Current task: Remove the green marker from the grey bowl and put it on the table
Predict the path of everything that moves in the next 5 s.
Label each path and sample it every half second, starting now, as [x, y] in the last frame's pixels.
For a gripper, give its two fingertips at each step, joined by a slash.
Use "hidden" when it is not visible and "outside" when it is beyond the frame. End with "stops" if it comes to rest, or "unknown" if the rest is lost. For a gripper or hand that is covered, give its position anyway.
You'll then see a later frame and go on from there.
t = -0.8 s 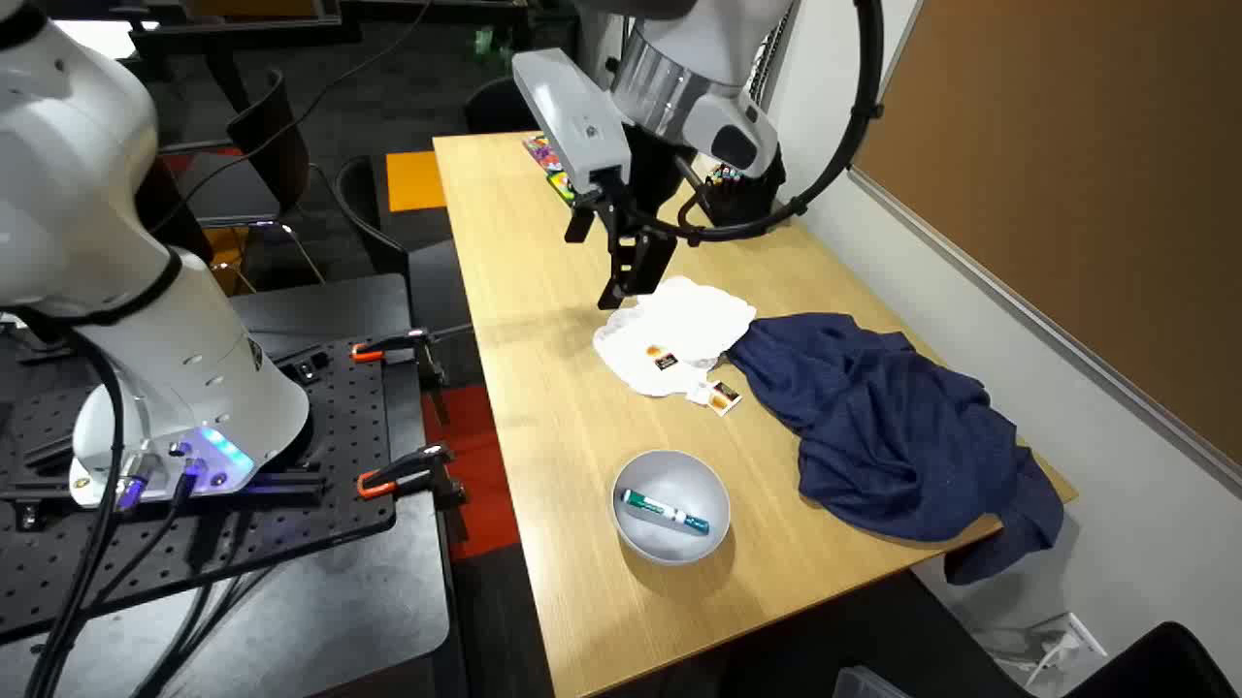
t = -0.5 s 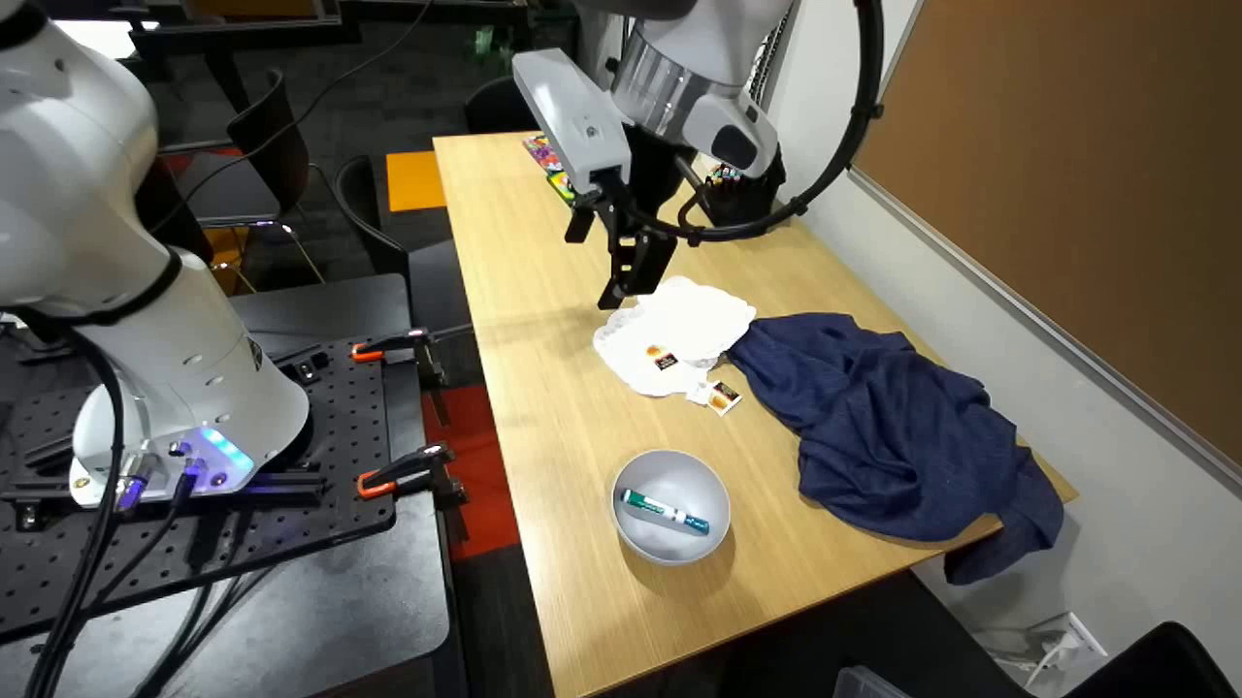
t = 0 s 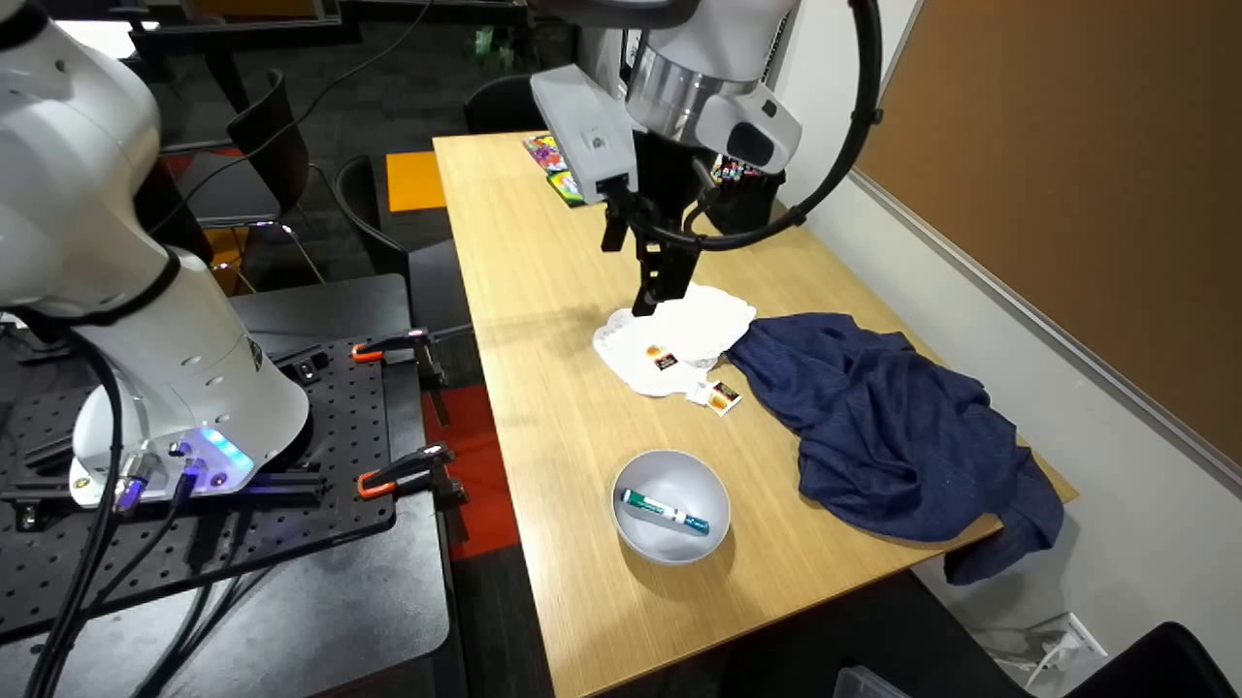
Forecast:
green marker: [666, 512] [666, 512] [666, 512] [666, 512] [666, 512] [666, 512] [666, 512] [666, 512] [666, 512] [668, 504] [682, 468]
gripper: [644, 312]/[613, 253] [689, 348]/[678, 289] [695, 405]/[706, 347] [665, 464]/[691, 409] [665, 503]/[695, 450] [660, 504]/[688, 453] [655, 511]/[682, 464] [651, 537]/[679, 491] [654, 545]/[678, 505] [666, 530]/[674, 514] [681, 502]/[685, 492]

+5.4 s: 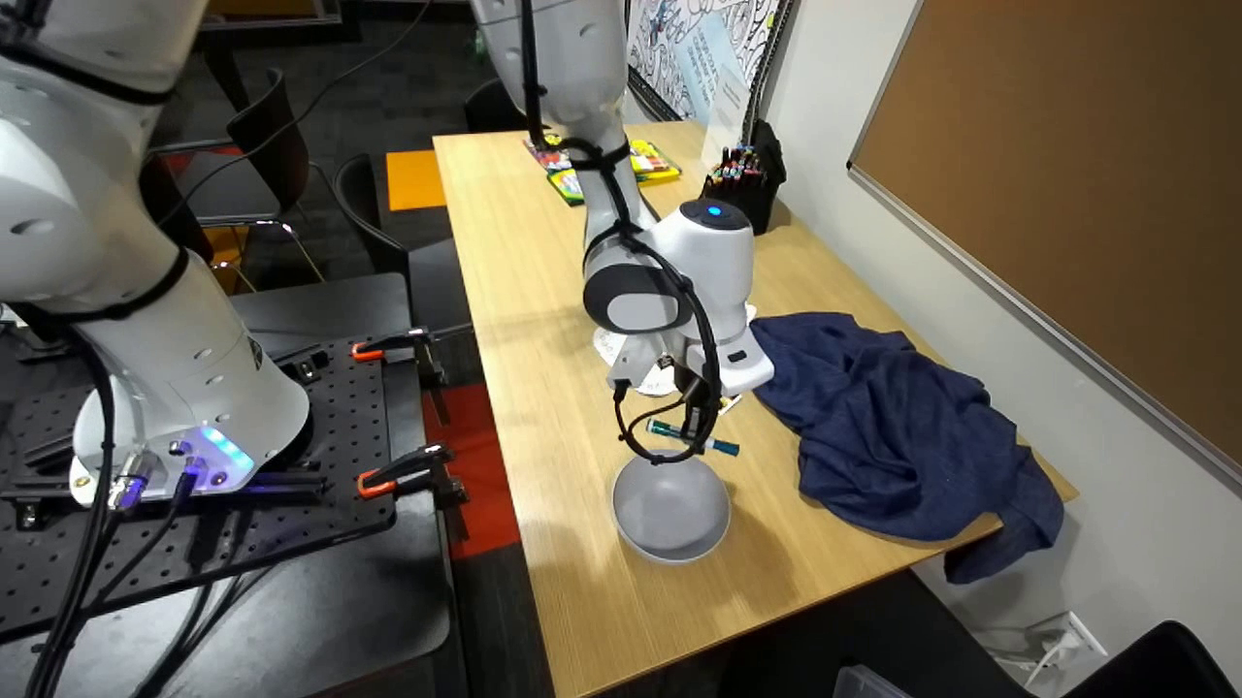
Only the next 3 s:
green marker: [693, 438] [682, 386] [661, 387] [639, 401] stops
gripper: [698, 454]/[700, 444] [695, 395]/[693, 386] [665, 369]/[659, 362] [649, 385]/[641, 378] [666, 388]/[637, 368] [677, 366]/[645, 339] [660, 326]/[632, 298]

